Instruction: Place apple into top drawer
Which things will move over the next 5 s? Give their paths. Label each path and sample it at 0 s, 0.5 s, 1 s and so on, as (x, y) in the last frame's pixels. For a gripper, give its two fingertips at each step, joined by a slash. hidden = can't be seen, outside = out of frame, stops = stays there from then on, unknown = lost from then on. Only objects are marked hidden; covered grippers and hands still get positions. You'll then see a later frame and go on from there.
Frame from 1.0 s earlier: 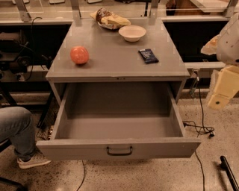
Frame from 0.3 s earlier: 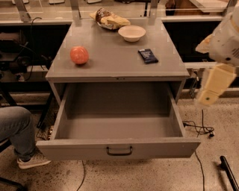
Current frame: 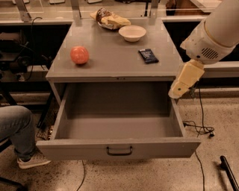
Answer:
robot gripper: (173, 95)/(181, 46) (173, 95)/(182, 46) (156, 80)/(166, 38) (131, 58)/(142, 26) (106, 50)/(117, 22) (104, 52)/(114, 26) (97, 57)/(106, 35) (86, 59)/(94, 38) (74, 60)/(82, 42) (69, 60)/(75, 44) (71, 61)/(76, 47)

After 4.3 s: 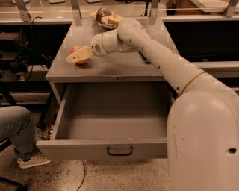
red apple: (80, 55) (80, 56) (81, 57) (87, 56) (104, 54) (108, 59) (110, 70) (111, 88) (111, 105) (109, 106) (109, 108)
robot gripper: (68, 60)/(75, 43) (70, 61)/(76, 46) (72, 61)/(77, 49) (78, 61)/(82, 51) (94, 59)/(98, 49) (97, 64)/(101, 54) (99, 75)/(102, 65) (99, 92)/(103, 82) (99, 109)/(102, 100) stops

